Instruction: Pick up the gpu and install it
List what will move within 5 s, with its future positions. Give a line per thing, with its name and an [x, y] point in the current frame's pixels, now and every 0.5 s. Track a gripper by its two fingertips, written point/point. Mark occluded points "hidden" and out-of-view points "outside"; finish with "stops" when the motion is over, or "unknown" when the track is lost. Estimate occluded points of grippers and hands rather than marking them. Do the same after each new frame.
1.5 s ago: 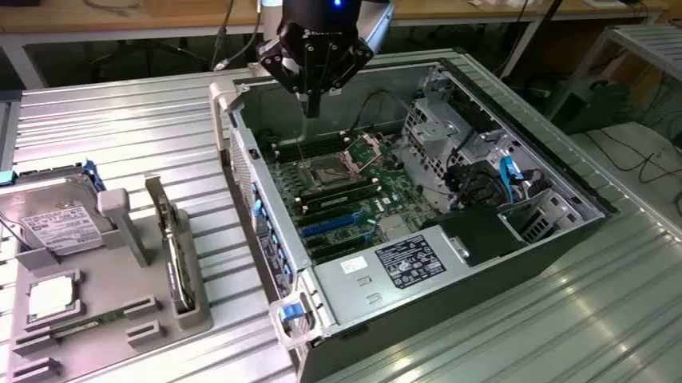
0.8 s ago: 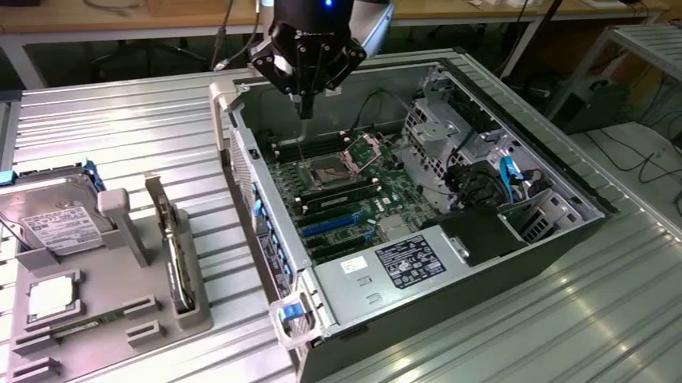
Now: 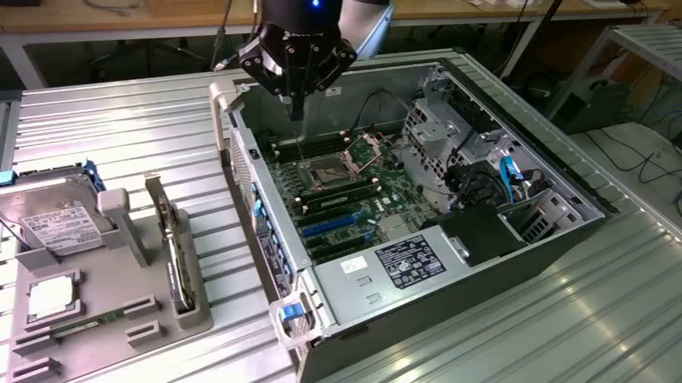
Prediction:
gripper: [295, 115]/[295, 115] [291, 116]/[291, 116] [287, 117]/[287, 117] [283, 117]/[283, 117] [279, 118]/[279, 118] [273, 119]/[272, 119] [268, 120]/[268, 120] [264, 121]/[263, 121] [259, 121]/[259, 121] [253, 122]/[253, 122] [249, 123]/[248, 123]

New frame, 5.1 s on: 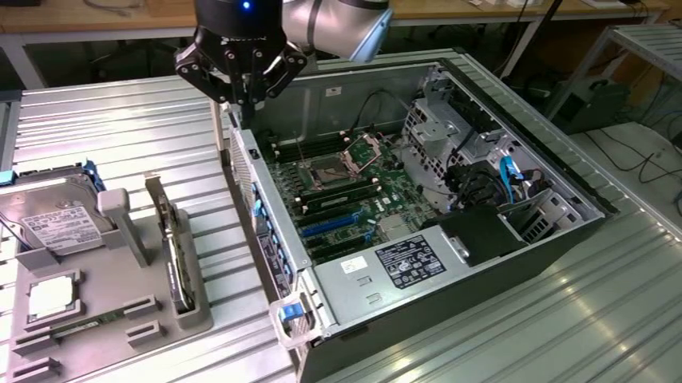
gripper: [248, 123]/[248, 123] [242, 124]/[242, 124] [238, 125]/[237, 125] [233, 126]/[233, 126] [228, 127]/[227, 127] [223, 128]/[223, 128] [219, 129]/[219, 129] [213, 130]/[212, 130] [208, 130]/[208, 131] [202, 132]/[202, 132] [198, 132]/[197, 132]

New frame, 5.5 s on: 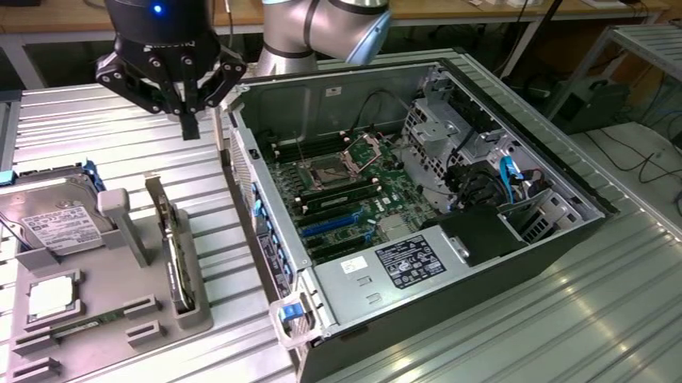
gripper: [192, 133]/[192, 134] [186, 134]/[186, 135] [180, 136]/[179, 136] [174, 137]/[173, 137] [169, 138]/[168, 138] [162, 139]/[161, 139] [156, 141]/[155, 141] [151, 142]/[150, 142] [144, 143]/[143, 143] stops

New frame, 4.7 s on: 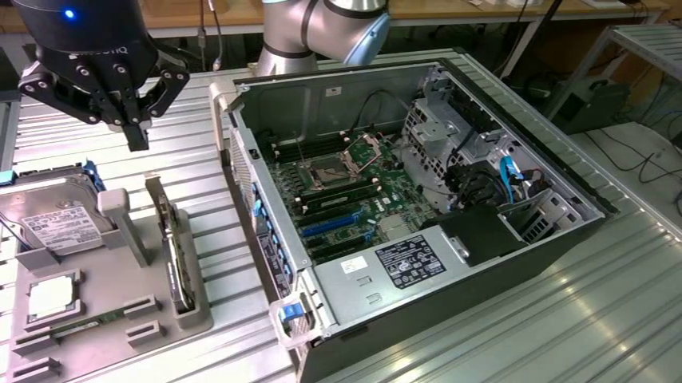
gripper: [140, 144]/[140, 144] [140, 144]/[140, 144] [143, 144]/[137, 145] [156, 141]/[123, 146] [165, 139]/[113, 146] [171, 141]/[106, 150] [173, 147]/[107, 157] [173, 150]/[108, 163] [176, 161]/[110, 175] [178, 169]/[113, 183] [181, 180]/[118, 195]

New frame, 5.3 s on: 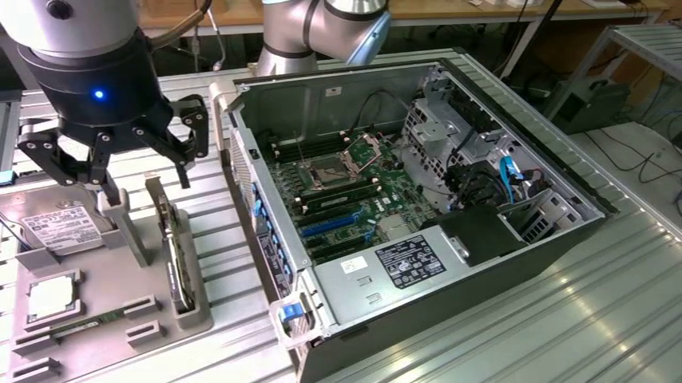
gripper: [182, 184]/[120, 199] [183, 188]/[122, 203] [185, 193]/[124, 208] [186, 198]/[127, 213] [188, 203]/[129, 218] [189, 207]/[131, 222] [190, 210]/[132, 225] [191, 215]/[133, 231] [191, 218]/[133, 234] [191, 220]/[134, 237] [192, 224]/[136, 241]

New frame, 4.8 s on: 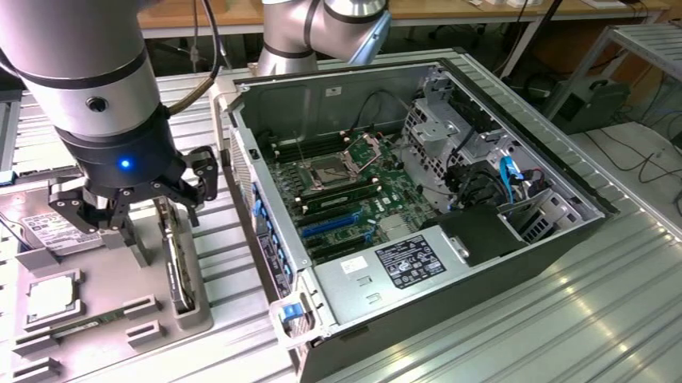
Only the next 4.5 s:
gripper: [192, 222]/[135, 239] [193, 227]/[137, 244] [195, 231]/[140, 248] [196, 236]/[142, 253] [197, 239]/[144, 256] [197, 241]/[145, 258] stops

